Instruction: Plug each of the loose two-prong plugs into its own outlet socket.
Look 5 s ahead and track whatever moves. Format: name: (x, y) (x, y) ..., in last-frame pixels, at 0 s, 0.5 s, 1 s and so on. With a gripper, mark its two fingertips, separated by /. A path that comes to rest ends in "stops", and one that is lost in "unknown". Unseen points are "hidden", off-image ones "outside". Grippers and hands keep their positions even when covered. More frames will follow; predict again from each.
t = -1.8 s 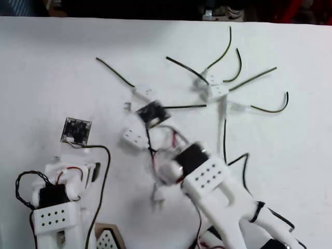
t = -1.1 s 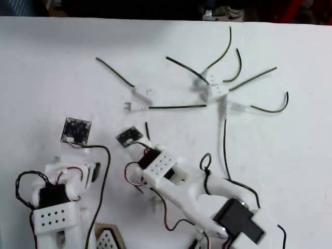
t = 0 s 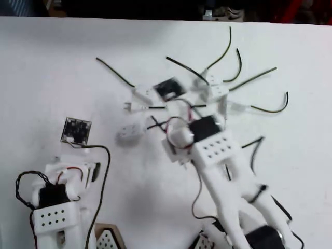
white two-prong plug with black cord: (177, 149) (210, 127) (190, 130) (184, 144) (183, 147) (181, 149) (180, 150) (179, 152) stops
right gripper: (175, 155)/(184, 151) (206, 134)/(216, 132) (188, 139)/(198, 135) (185, 145)/(197, 141) (181, 149)/(195, 145) (179, 151)/(193, 147) (177, 153)/(191, 148) (175, 157)/(189, 151) (172, 164)/(187, 157) (178, 160)/(191, 154) (175, 162)/(189, 156)

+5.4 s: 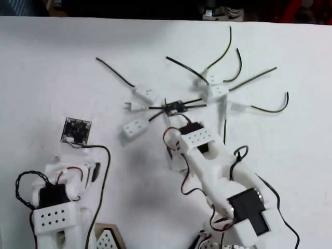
white two-prong plug with black cord: (178, 155) (177, 155) (177, 156) (177, 156) (179, 153) (184, 149) (162, 139) (139, 143) (142, 140) (145, 140) (143, 127)
left gripper: (93, 167)/(98, 164) (93, 167)/(98, 164) (93, 167)/(98, 164) (93, 167)/(98, 164) (93, 167)/(98, 164) (92, 162)/(97, 160) (83, 139)/(95, 138) (86, 120)/(115, 122) (114, 121)/(143, 131) (113, 129)/(136, 138) (96, 148)/(101, 145)
right gripper: (173, 163)/(187, 157) (173, 163)/(186, 158) (174, 164)/(185, 160) (174, 165)/(184, 160) (178, 163)/(187, 158) (182, 159)/(192, 154) (158, 143)/(168, 138) (136, 151)/(146, 146) (137, 152)/(147, 147) (136, 150)/(147, 145) (134, 130)/(145, 127)

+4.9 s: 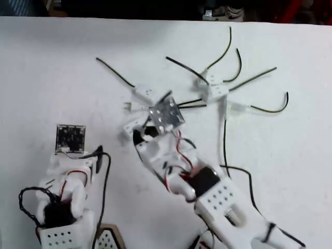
white socket with black cord: (137, 128) (137, 128) (137, 128) (140, 129) (149, 123) (186, 107) (224, 97) hidden hidden hidden hidden
white two-prong plug with black cord: (144, 128) (136, 124) (127, 119) (127, 123) (133, 118) (169, 101) (208, 91) hidden hidden hidden (190, 118)
left gripper: (96, 148)/(102, 145) (93, 148)/(98, 145) (90, 147)/(95, 144) stops
right gripper: (135, 130)/(147, 127) (129, 128)/(140, 124) (123, 125)/(133, 121) (124, 130)/(134, 126) (130, 125)/(140, 121) (164, 106)/(174, 104) (200, 95)/(212, 94) (200, 100)/(214, 99) (201, 105)/(217, 104) (193, 107)/(211, 106) (174, 106)/(193, 102)

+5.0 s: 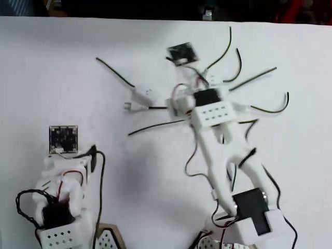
white two-prong plug with black cord: (190, 118) (190, 118) (190, 118) (190, 118) (190, 119) (193, 123) (195, 126) (196, 127) stops
white two-prong plug with black cord: (144, 107) (144, 107) (144, 107) (144, 108) (148, 116) (162, 130) (171, 138) (175, 142) (178, 146) (178, 144) (166, 142)
right gripper: (174, 106)/(193, 102) (140, 108)/(158, 104) (126, 104)/(145, 103) (125, 106)/(144, 105) (129, 119)/(146, 115) (142, 133)/(157, 128) (151, 139)/(166, 135) (156, 143)/(170, 139) (161, 148)/(174, 143) (163, 145)/(177, 142) (152, 146)/(167, 142)

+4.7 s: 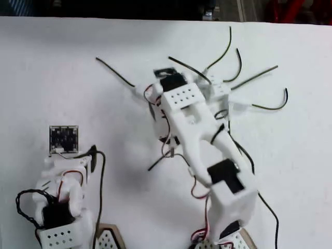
white two-prong plug with black cord: (176, 142) (160, 142) (156, 143) (155, 143) (151, 140) (151, 140) (151, 138) (149, 130) (154, 132) (135, 142) (150, 137)
left gripper: (90, 147)/(95, 144) (90, 147)/(95, 144) (90, 147)/(95, 144) (90, 147)/(95, 144) (90, 147)/(95, 144) (90, 147)/(95, 144) (90, 147)/(95, 144) (90, 147)/(95, 144) (67, 127)/(92, 127) (91, 117)/(120, 121) (96, 120)/(127, 128)
right gripper: (164, 142)/(177, 139) (145, 149)/(159, 143) (146, 151)/(158, 145) (146, 151)/(158, 145) (150, 155)/(159, 148) (149, 154)/(158, 147) (149, 151)/(158, 145) (148, 141)/(158, 135) (153, 140)/(162, 135) (132, 147)/(142, 142) (142, 138)/(153, 134)

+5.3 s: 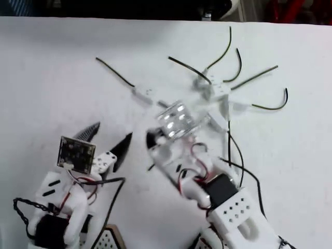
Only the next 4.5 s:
white two-prong plug with black cord: (158, 134) (182, 119) (198, 110) (201, 109) stops
white socket with black cord: (143, 92) (143, 92) (143, 92) (143, 92) (143, 93) (136, 107) (127, 118) (125, 120) (122, 117) (116, 107)
left gripper: (100, 122)/(132, 132) (103, 110)/(134, 121) (111, 99)/(140, 108) (124, 89)/(150, 93) (130, 91)/(152, 94) (123, 103)/(142, 108) (114, 108)/(137, 119) (113, 119)/(137, 135) (114, 126)/(136, 141) (100, 111)/(121, 124)
right gripper: (149, 133)/(160, 129) (169, 114)/(180, 113) (183, 101)/(194, 102) (189, 99)/(200, 100) stops

